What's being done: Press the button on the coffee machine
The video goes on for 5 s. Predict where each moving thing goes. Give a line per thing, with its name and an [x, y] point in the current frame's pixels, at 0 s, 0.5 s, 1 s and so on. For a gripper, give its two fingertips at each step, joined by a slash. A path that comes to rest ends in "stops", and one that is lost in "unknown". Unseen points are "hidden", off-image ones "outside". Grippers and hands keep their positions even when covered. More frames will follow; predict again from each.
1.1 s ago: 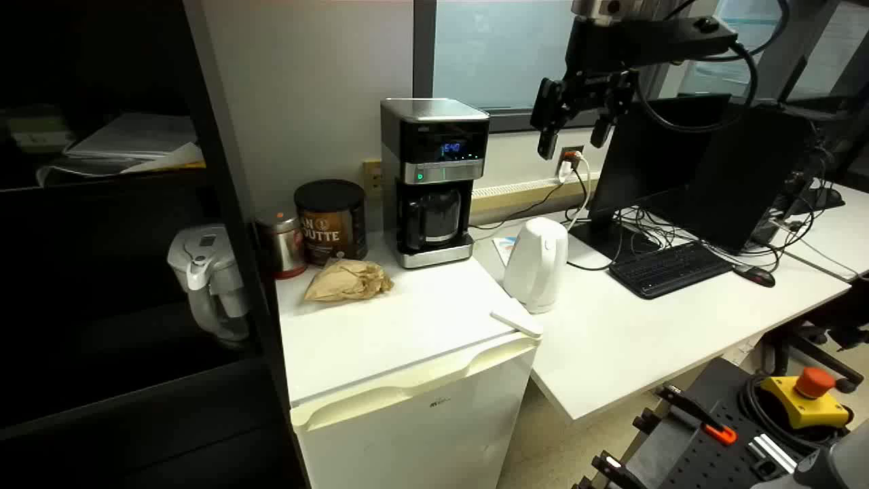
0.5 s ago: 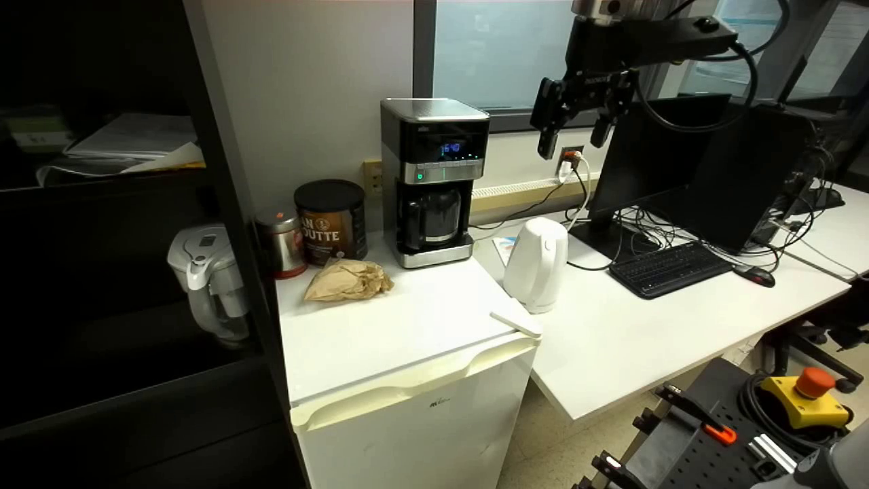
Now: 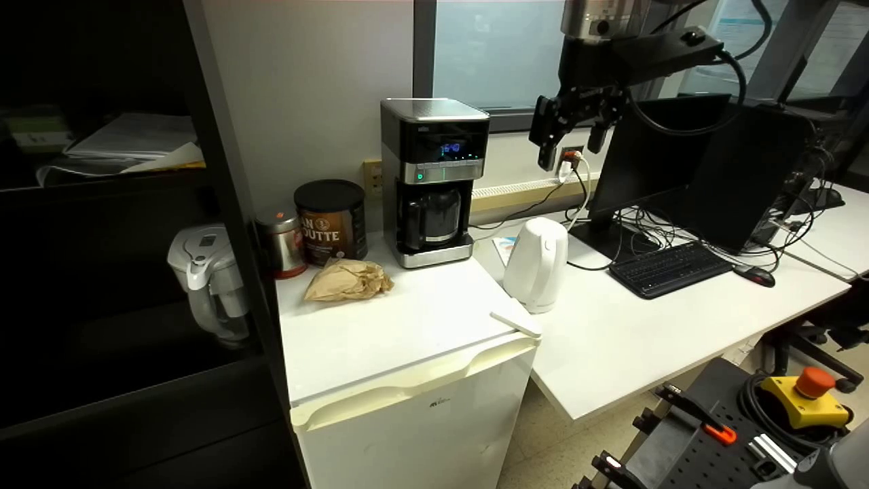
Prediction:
gripper: [591, 150]/[547, 167] [576, 149]/[542, 178] [549, 146]/[528, 173] [516, 158]/[511, 165] [495, 160]/[495, 160] [485, 157]/[485, 158] [473, 161]/[473, 162] stops

